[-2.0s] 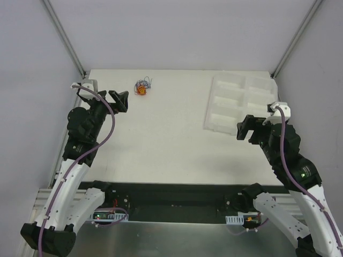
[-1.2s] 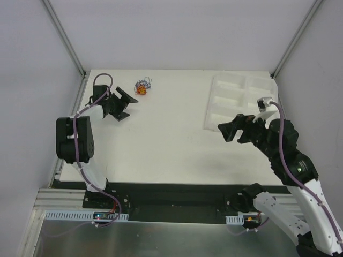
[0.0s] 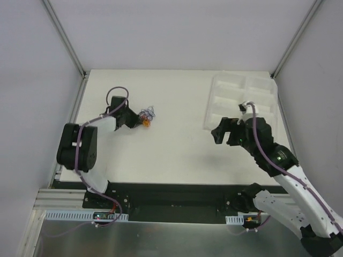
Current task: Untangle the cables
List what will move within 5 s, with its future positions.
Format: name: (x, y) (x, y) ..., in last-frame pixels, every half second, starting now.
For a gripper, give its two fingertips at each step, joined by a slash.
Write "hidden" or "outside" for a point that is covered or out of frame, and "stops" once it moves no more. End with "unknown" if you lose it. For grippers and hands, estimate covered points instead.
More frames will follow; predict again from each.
black cable: (148, 114) (163, 148) (162, 149) (162, 150) (168, 143) (156, 142) (145, 145) (146, 145) (145, 146) (146, 149) (148, 151)
red cable: (145, 122) (151, 153) (150, 154) (149, 154) (144, 153) (133, 150) (128, 149) (130, 150) (130, 150) (129, 151) (133, 152)
yellow cable: (146, 123) (151, 154) (150, 154) (149, 155) (144, 154) (133, 152) (128, 152) (129, 152) (129, 152) (129, 151) (132, 152)
orange-red cable: (145, 123) (151, 155) (150, 154) (149, 155) (145, 153) (134, 151) (129, 150) (130, 150) (130, 151) (130, 152) (133, 153)
purple cable: (147, 114) (157, 147) (156, 147) (155, 147) (150, 146) (137, 143) (132, 142) (133, 142) (134, 143) (135, 144) (138, 146)
blue cable: (147, 115) (159, 148) (158, 148) (157, 148) (151, 147) (138, 144) (133, 143) (134, 143) (135, 144) (136, 145) (140, 147)
robot's left gripper: (144, 121)/(145, 121) (146, 151)/(153, 147) (139, 139)/(152, 135) (143, 152)/(154, 149) (145, 154)/(151, 153) (127, 147)/(128, 146) (128, 149)/(129, 148) (129, 149)/(130, 148) (128, 150)/(132, 148) (125, 154)/(136, 146) (125, 153)/(137, 144)
robot's right gripper: (212, 131)/(230, 131) (186, 140)/(202, 139) (174, 147)/(182, 147) (161, 144)/(166, 144) (172, 144)/(172, 144) (219, 118)/(219, 118) (187, 131)/(194, 130) (150, 145)/(159, 140) (144, 151)/(150, 147) (145, 152)/(147, 150) (144, 153)/(144, 153)

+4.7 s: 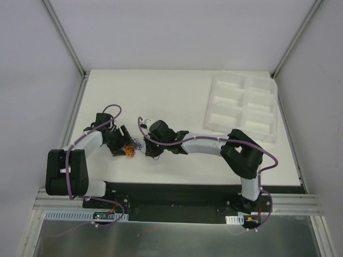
black cable: (147, 151) (148, 152) (151, 151) (170, 126) (191, 112) (200, 115) (200, 116) (205, 114) (219, 114) (228, 114) (227, 117)
red cable: (129, 151) (136, 153) (137, 153) (157, 139) (187, 131) (205, 131) (202, 130) (187, 127) (154, 120) (132, 117) (132, 120)
yellow cable: (129, 151) (135, 154) (136, 154) (150, 147) (186, 142) (212, 142) (205, 144) (186, 144) (154, 142) (134, 142) (133, 143)
orange-red cable: (130, 152) (136, 154) (137, 154) (148, 148) (183, 146) (210, 147) (203, 149) (188, 152) (156, 150) (135, 149) (135, 150)
purple cable: (136, 144) (139, 148) (143, 151) (144, 150) (180, 153) (213, 155) (211, 153) (198, 150) (167, 148) (147, 146) (146, 146)
blue cable: (137, 145) (142, 149) (146, 152) (146, 151) (180, 153) (213, 155) (210, 152) (197, 150) (166, 148) (146, 146) (146, 146)
robot's left gripper: (126, 153)/(136, 146) (124, 150)/(136, 141) (131, 153)/(143, 145) (132, 153)/(139, 148) (130, 148)/(137, 144) (159, 135)/(168, 142) (190, 131)/(199, 142) (197, 131)/(197, 132) (147, 126)/(148, 126) (128, 134)/(128, 134) (132, 133)/(132, 133)
robot's right gripper: (146, 154)/(146, 154) (143, 150)/(143, 150) (144, 147)/(144, 147) (157, 122)/(157, 122) (203, 94)/(203, 94) (195, 103)/(195, 103) (195, 103)/(195, 103) (207, 100)/(207, 100) (227, 96)/(227, 96) (237, 94)/(237, 94) (229, 93)/(229, 93)

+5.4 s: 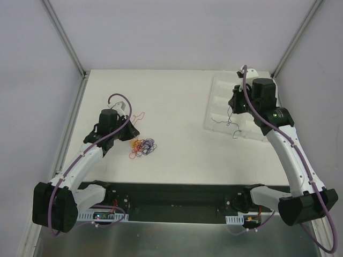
black cable: (228, 122) (227, 111) (229, 115) (229, 119) stops
red cable: (137, 123) (139, 124) (142, 124) (143, 126) (142, 125) (138, 123) (134, 120) (132, 119) (133, 121) (134, 122) (135, 123)
blue cable: (147, 147) (148, 148) (150, 148) (150, 149) (150, 149) (149, 151) stops
robot's left gripper: (138, 132)/(139, 132) (141, 133)/(142, 133) (143, 133)/(144, 133) (144, 135)/(145, 135) (146, 136)/(146, 136) (151, 137)/(151, 137) (149, 130)/(149, 130) (129, 92)/(130, 92) (133, 94)/(134, 94) (140, 109)/(140, 109) (144, 114)/(145, 114)
robot's right gripper: (230, 102)/(230, 102) (227, 96)/(227, 96) (222, 112)/(222, 112) (227, 110)/(233, 111) (213, 117)/(225, 116) (153, 151)/(160, 144) (142, 144)/(143, 144) (135, 143)/(136, 142) (145, 155)/(152, 150) (152, 153)/(160, 143) (136, 135)/(145, 124)

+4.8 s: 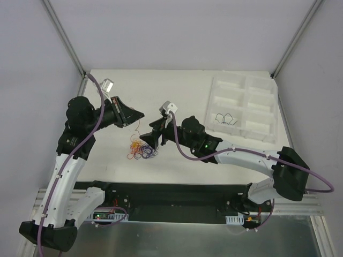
red cable: (135, 123) (137, 124) (165, 122) (218, 114) (261, 111) (264, 117) hidden (252, 114) (247, 115) (258, 119) (268, 121)
robot's left gripper: (144, 113)/(144, 113) (144, 111)/(144, 111) (143, 111)/(146, 111) (149, 123)/(156, 122) (148, 128)/(155, 129) (149, 130)/(155, 131) (151, 130)/(157, 132) (151, 130)/(157, 132) (151, 131)/(157, 133) (153, 133)/(158, 134) (154, 134)/(159, 135)
robot's right gripper: (140, 137)/(149, 125) (137, 135)/(141, 130) (156, 126)/(156, 126) (235, 102)/(235, 102) (270, 108)/(270, 108) (280, 122)/(280, 122) (271, 114)/(271, 114) (255, 110)/(255, 110) (260, 120)/(260, 120) (276, 118)/(276, 118) (286, 118)/(286, 118)

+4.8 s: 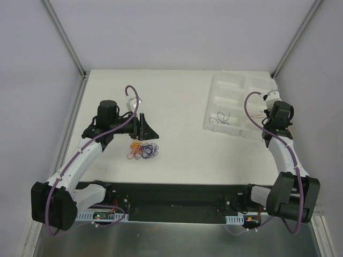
red cable: (269, 120) (266, 122) hidden (262, 127) stops
yellow cable: (137, 144) (137, 144) (137, 144) (137, 144) (137, 144) (137, 144) (137, 144) (139, 151) (151, 153) stops
orange-red cable: (135, 153) (135, 153) (135, 153) (135, 153) (135, 153) (135, 153) (135, 153) (138, 155) (150, 159) stops
purple cable: (148, 150) (148, 150) (148, 150) (148, 150) (148, 150) (148, 150) (148, 150) (151, 151) (163, 153) stops
blue cable: (148, 152) (148, 152) (148, 152) (148, 152) (148, 152) (148, 152) (148, 152) (150, 152) (161, 154) stops
robot's left gripper: (153, 133)/(159, 135) (154, 134)/(160, 136) (154, 134)/(160, 136) (154, 134)/(160, 136) (154, 134)/(160, 136) (146, 129)/(154, 130) (131, 132)/(140, 127) (138, 147)/(142, 144) (145, 145)/(155, 142) (141, 149)/(148, 146) (141, 150)/(148, 148)
robot's right gripper: (285, 118)/(285, 118) (271, 117)/(271, 117) (261, 113)/(261, 113) (258, 117)/(258, 117) (257, 122)/(263, 119) (257, 116)/(279, 115) (179, 128)/(193, 127) (150, 139)/(157, 139) (162, 141)/(169, 142) (152, 147)/(157, 148) (149, 144)/(149, 144)

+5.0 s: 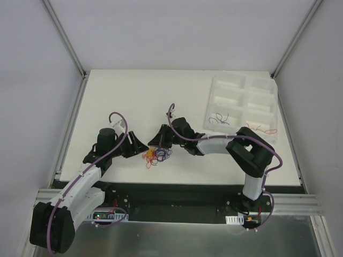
yellow cable: (151, 152) (155, 142) (155, 137) (161, 112) (174, 114) (176, 137) (173, 143) (169, 147) (174, 147) (180, 143) (180, 138)
orange-red cable: (150, 159) (153, 152) (161, 153) (157, 148) (158, 154) stops
purple cable: (162, 154) (163, 150) (165, 153) (155, 142) (155, 142) (155, 145) stops
blue cable: (161, 155) (162, 152) (164, 154) (154, 141) (154, 142) (154, 145) stops
robot's left gripper: (141, 150)/(148, 147) (143, 144)/(152, 142) (159, 138)/(165, 141) (157, 145)/(160, 145) (149, 144)/(159, 146) (161, 127)/(164, 138) (170, 135)/(169, 143) (171, 140)/(171, 141) (171, 140)/(171, 141) (169, 139)/(169, 139) (164, 137)/(164, 138)
robot's right gripper: (148, 144)/(148, 144) (152, 133)/(152, 133) (148, 127)/(148, 127) (164, 102)/(164, 102) (174, 106)/(174, 106) (177, 135)/(177, 135) (172, 135)/(172, 135) (171, 136)/(171, 136) (167, 139)/(169, 137) (184, 132)/(189, 132) (214, 143)/(219, 144)

